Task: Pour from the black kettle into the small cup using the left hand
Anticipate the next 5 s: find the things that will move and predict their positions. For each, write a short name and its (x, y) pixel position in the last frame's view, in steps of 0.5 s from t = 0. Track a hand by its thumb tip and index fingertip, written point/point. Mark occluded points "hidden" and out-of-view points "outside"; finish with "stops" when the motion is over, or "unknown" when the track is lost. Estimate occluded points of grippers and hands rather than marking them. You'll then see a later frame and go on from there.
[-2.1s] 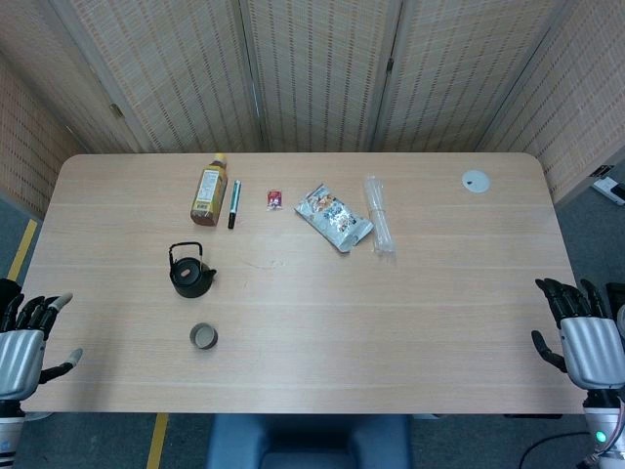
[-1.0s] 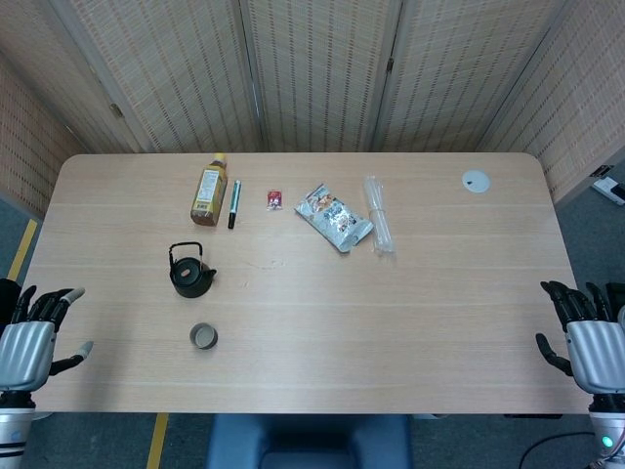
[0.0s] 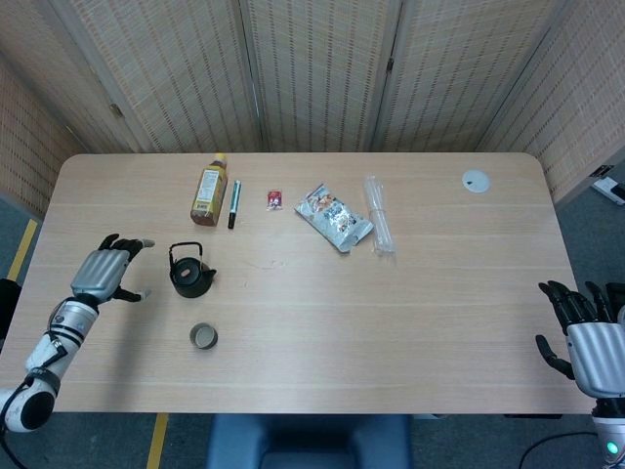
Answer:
black kettle: (191, 273) (191, 273) (191, 273) (191, 273) (193, 277) (193, 280) (193, 282) (194, 279) (196, 271) (198, 260) (198, 260)
left robot hand: (149, 291)/(153, 243) (169, 280)/(170, 235) (188, 271)/(179, 235) (199, 273)/(193, 243) (209, 274)/(204, 242) (205, 291)/(205, 256) (190, 308)/(207, 258) (185, 305)/(205, 254) (181, 291)/(200, 242) (180, 283)/(197, 234) (176, 300)/(196, 258)
right robot hand: (539, 336)/(539, 284) (540, 336)/(538, 288) (543, 337)/(542, 290) (546, 337)/(544, 290) (542, 336)/(540, 289) (540, 337)/(538, 291) (543, 338)/(541, 292) (546, 338)/(545, 293) (550, 338)/(549, 293) stops

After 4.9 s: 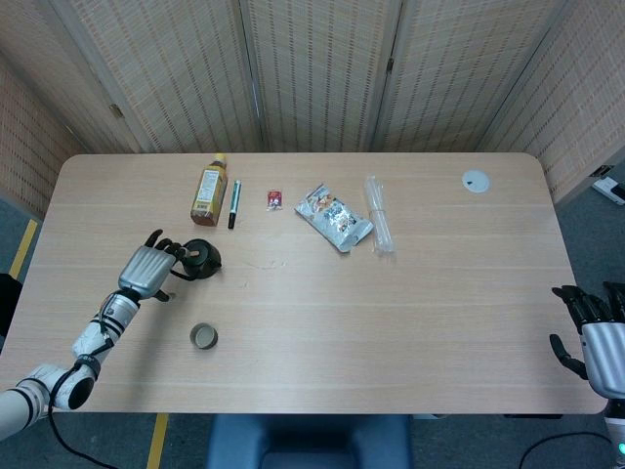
black kettle: (198, 260) (198, 260) (198, 260) (198, 260) (197, 261) (196, 264) (197, 266) (198, 270) (197, 275) (196, 273) (189, 272)
left robot hand: (175, 295)/(198, 253) (178, 308)/(193, 268) (180, 307)/(193, 269) (181, 309)/(193, 270) (181, 312)/(193, 273) (184, 313)/(193, 277) (185, 309)/(194, 278) (191, 298)/(198, 272) (194, 290)/(198, 271) (197, 286)/(196, 268) (200, 283)/(189, 269)

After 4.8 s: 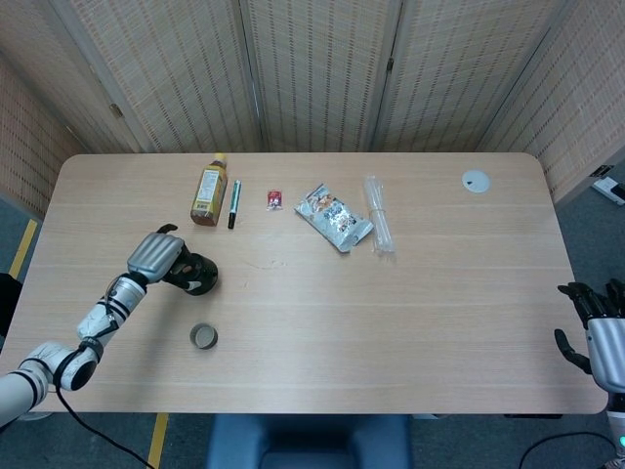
black kettle: (193, 271) (182, 275) (164, 288) (163, 294) (163, 300) (163, 307) (168, 313) (173, 318) (174, 319) (172, 318) (167, 316)
left robot hand: (200, 283)/(193, 267) (200, 282)/(183, 272) (186, 285)/(162, 281) (184, 290)/(162, 288) (180, 295)/(162, 294) (180, 304)/(164, 302) (184, 310)/(170, 308) (189, 315)/(176, 313) (192, 319)/(180, 315) (190, 321)/(180, 317) (187, 324)/(178, 318)
right robot hand: (558, 329)/(558, 287) (554, 328)/(554, 285) (550, 325)/(549, 283) (549, 320)/(549, 277) (550, 314)/(550, 270) (545, 316)/(544, 273) (544, 317)/(543, 274) (545, 318)/(545, 275) stops

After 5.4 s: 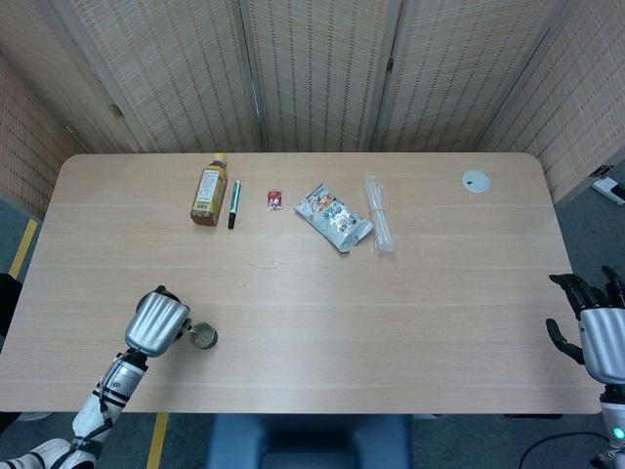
black kettle: (163, 315) (161, 314) (160, 314) (165, 314) (173, 312) (184, 303) (199, 286) (206, 278) (203, 277) stops
left robot hand: (185, 326)/(177, 319) (183, 326)/(175, 319) (183, 326)/(175, 319) (185, 323)/(176, 316) (192, 316)/(180, 311) (200, 300)/(187, 297) (213, 277)/(197, 279) (222, 265)/(204, 270) (222, 266)/(203, 268) (223, 269)/(204, 265) (223, 271)/(207, 254)
right robot hand: (549, 320)/(550, 277) (549, 320)/(549, 276) (549, 320)/(549, 276) (549, 320)/(550, 277) (549, 320)/(550, 278) (552, 321)/(553, 278) (556, 322)/(557, 279) (558, 322)/(560, 279) stops

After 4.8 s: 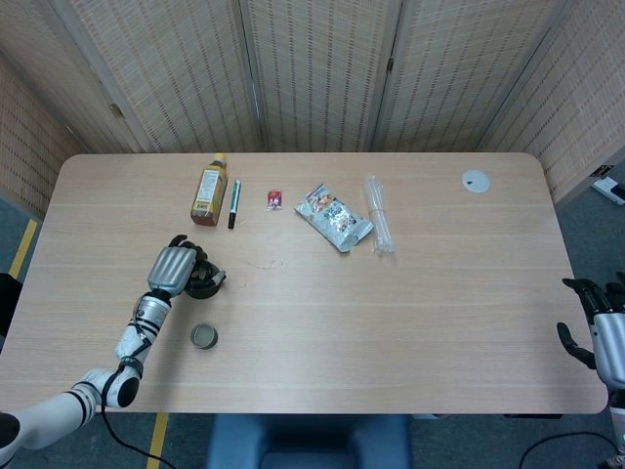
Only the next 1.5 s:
left robot hand: (225, 272)/(206, 260) (219, 271)/(209, 244) (184, 273)/(181, 243) (122, 294)/(122, 266)
right robot hand: (561, 323)/(562, 280) (561, 324)/(563, 281) (558, 327)/(559, 284) (554, 333)/(553, 290)

